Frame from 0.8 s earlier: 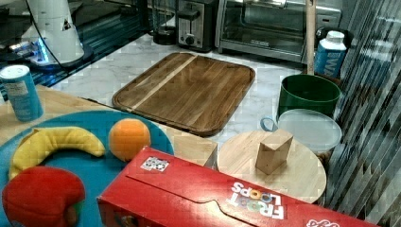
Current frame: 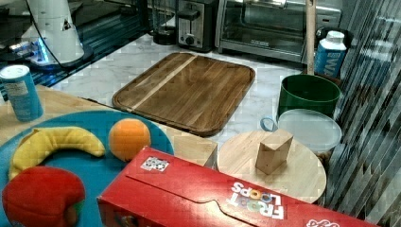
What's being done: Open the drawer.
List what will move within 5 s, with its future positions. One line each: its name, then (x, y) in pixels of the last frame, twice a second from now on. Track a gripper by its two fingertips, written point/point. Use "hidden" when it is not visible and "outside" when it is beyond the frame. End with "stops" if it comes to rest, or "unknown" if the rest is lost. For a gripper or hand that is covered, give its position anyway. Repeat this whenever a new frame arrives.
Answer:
robot gripper: outside (180, 22)/(199, 14) (159, 48)/(180, 40) (152, 64)/(173, 55) (154, 73)/(174, 62) (156, 81)/(175, 70) (147, 95)/(167, 84) (135, 110)/(158, 100) (128, 119)/(154, 110) (129, 120)/(157, 112) (131, 121)/(160, 113)

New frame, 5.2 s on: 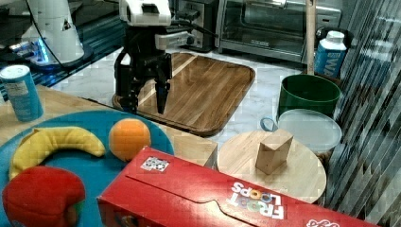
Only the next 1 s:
wooden drawer with black handle: (120, 138) (132, 127) (143, 117)
robot gripper: (132, 122)/(161, 113) (147, 111)/(172, 103) (162, 101)/(183, 92)

